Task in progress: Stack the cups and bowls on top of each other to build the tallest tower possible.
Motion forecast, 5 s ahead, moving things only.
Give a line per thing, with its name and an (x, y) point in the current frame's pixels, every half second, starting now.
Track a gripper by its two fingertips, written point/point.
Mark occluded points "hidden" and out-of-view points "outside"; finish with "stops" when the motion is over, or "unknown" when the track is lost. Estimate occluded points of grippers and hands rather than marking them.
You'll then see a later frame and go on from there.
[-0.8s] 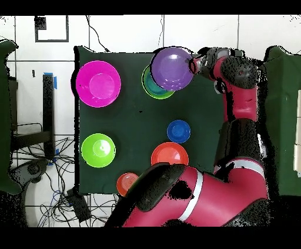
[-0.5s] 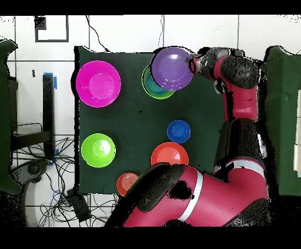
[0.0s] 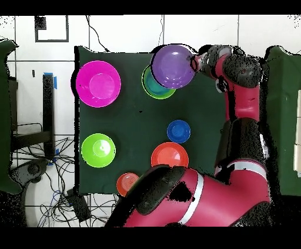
purple bowl: (174, 67) (175, 60) (176, 55) (170, 55) (168, 55) (167, 55) (161, 54) (154, 56) (150, 65) (147, 76) (147, 80)
gripper: (192, 57)/(192, 57) (194, 51)/(194, 51) (195, 46)/(195, 46) (189, 45)/(189, 45) (187, 46)/(187, 46) (186, 44)/(186, 44) (182, 44)/(182, 44) (173, 44)/(173, 44) (169, 54)/(169, 54) (165, 68)/(165, 68) (166, 69)/(166, 69)

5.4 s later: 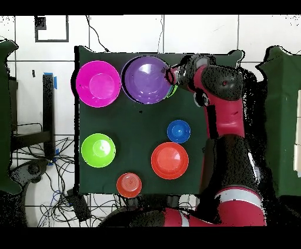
purple bowl: (148, 80) (146, 87) (149, 91) (156, 98) (169, 108) (176, 112) (173, 109) (175, 105) (185, 102) (192, 100) (193, 93)
gripper: (167, 70)/(167, 70) (164, 78)/(164, 78) (165, 82)/(165, 82) (173, 88)/(173, 88) (188, 100)/(188, 100) (195, 104)/(195, 104) (191, 100)/(191, 100) (195, 95)/(195, 95) (205, 94)/(205, 94) (212, 91)/(212, 91) (212, 84)/(212, 84)

